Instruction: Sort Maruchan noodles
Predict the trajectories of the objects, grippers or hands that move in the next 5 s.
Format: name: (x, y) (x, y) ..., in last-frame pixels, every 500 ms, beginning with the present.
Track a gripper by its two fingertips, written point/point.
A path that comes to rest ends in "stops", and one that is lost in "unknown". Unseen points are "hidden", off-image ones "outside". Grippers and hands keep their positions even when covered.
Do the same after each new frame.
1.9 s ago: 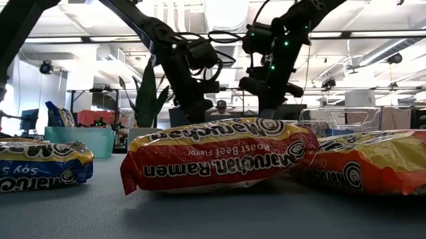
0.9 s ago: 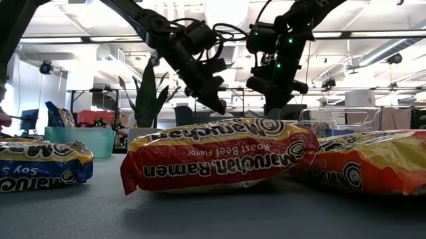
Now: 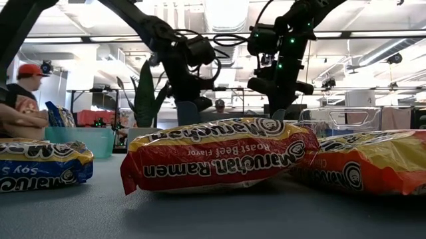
robot's left gripper: (195, 124)/(195, 124) (204, 109)/(204, 109) (203, 80)/(203, 80) (178, 22)/(178, 22) (155, 11)/(155, 11) (156, 19)/(156, 19) (154, 38)/(154, 38) (153, 42)/(153, 42) (159, 49)/(159, 49) (168, 50)/(168, 50) (166, 56)/(166, 56)
robot's right gripper: (274, 118)/(275, 118) (266, 109)/(268, 109) (260, 77)/(262, 78) (246, 32)/(247, 35) (253, 19)/(254, 22) (262, 30)/(264, 34) (374, 90)/(377, 91) (363, 118)/(380, 118) (368, 147)/(385, 144) (358, 147)/(362, 147) (325, 127)/(325, 127)

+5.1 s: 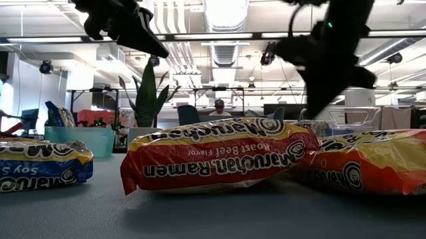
robot's left gripper: (166, 55)/(166, 55) (167, 54)/(167, 54) (173, 41)/(173, 41) (173, 42)/(173, 42) (173, 43)/(173, 43) (170, 46)/(170, 46) (170, 47)/(170, 47) (170, 47)/(170, 47) (170, 47)/(170, 47) (171, 45)/(171, 45) (176, 38)/(176, 38)
robot's right gripper: (308, 118)/(308, 118) (282, 84)/(282, 84) (348, 109)/(351, 110) (328, 116)/(344, 122) (310, 107)/(325, 113) (342, 115)/(351, 112) (313, 116)/(324, 116) (323, 127)/(333, 125) (333, 139)/(343, 133) (342, 159)/(350, 154) (327, 143)/(327, 143)

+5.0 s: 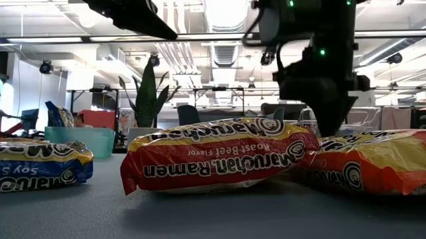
robot's left gripper: (176, 38)/(176, 38) (184, 23)/(184, 23) (199, 27)/(199, 27) (239, 45)/(239, 45) (286, 73)/(286, 73) (321, 127)/(321, 127) (305, 155)/(305, 155) (302, 159)/(302, 159) (302, 158)/(302, 158) stops
robot's right gripper: (327, 143)/(327, 143) (293, 86)/(293, 86) (342, 112)/(342, 112) (360, 122)/(362, 124) (364, 113)/(374, 123) (369, 131)/(387, 144) (364, 134)/(380, 149) (348, 134)/(361, 156) (347, 133)/(356, 151) (347, 133)/(355, 149) (349, 137)/(352, 143)

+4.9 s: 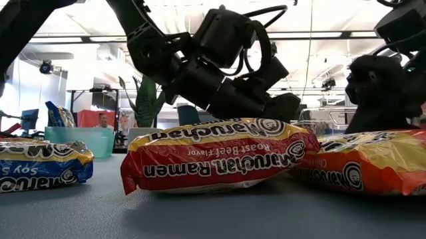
orange ramen packet: hidden (331, 145) (304, 108) (276, 72) hidden hidden hidden hidden hidden hidden hidden
robot's left gripper: (303, 155)/(303, 155) (297, 142)/(297, 142) (272, 82)/(272, 82) (206, 21)/(206, 21) (170, 4)/(170, 4) (177, 33)/(177, 33) (214, 63)/(214, 63) (213, 67)/(213, 67) (216, 66)/(216, 66) (248, 93)/(249, 91) (257, 131)/(264, 132)
robot's right gripper: (348, 136)/(353, 145) (350, 134)/(352, 139) (317, 78)/(318, 84) (289, 39)/(290, 44) (260, 40)/(260, 41) (288, 73)/(288, 73) (285, 131)/(285, 131) (286, 153)/(286, 153) (310, 162)/(310, 162) (323, 135)/(323, 135) (344, 127)/(348, 130)

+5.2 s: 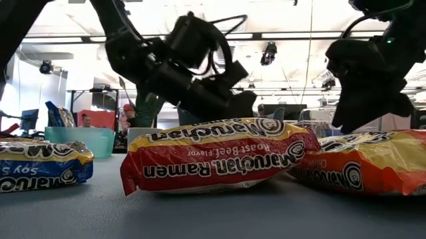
robot's left gripper: (261, 137)/(270, 138) (259, 145)/(267, 144) (264, 146)/(268, 145) (280, 146)/(280, 146) (297, 119)/(297, 119) (291, 109)/(291, 109) (303, 118)/(305, 117) (300, 146)/(300, 146) (294, 154)/(294, 154) (290, 158)/(290, 158) (288, 159)/(288, 159)
robot's right gripper: (337, 126)/(344, 131) (334, 128)/(343, 135) (330, 125)/(339, 133) (322, 116)/(328, 124) (328, 111)/(325, 115) (370, 111)/(374, 116) (361, 112)/(375, 124) (351, 125)/(371, 140) (334, 129)/(355, 145) (322, 140)/(345, 154) (314, 140)/(337, 156)

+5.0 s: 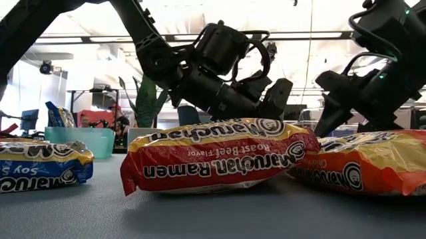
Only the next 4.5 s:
orange ramen packet: hidden hidden hidden (311, 135) (305, 129) (286, 122) (283, 122) (280, 123) (276, 119) (263, 92)
robot's left gripper: (288, 159)/(288, 159) (288, 159)/(288, 159) (290, 150)/(290, 150) (288, 134)/(288, 134) (273, 84)/(278, 81) (205, 45)/(208, 41) (188, 72)/(191, 67) (193, 65)/(196, 61) (193, 65)/(196, 61) (183, 34)/(185, 29)
robot's right gripper: (314, 140)/(337, 156) (311, 140)/(330, 156) (311, 135)/(324, 147) (304, 125)/(315, 137) (295, 111)/(304, 124) (279, 92)/(289, 104) (269, 109)/(280, 118) (264, 109)/(274, 117) (264, 107)/(271, 113) (260, 76)/(266, 82)

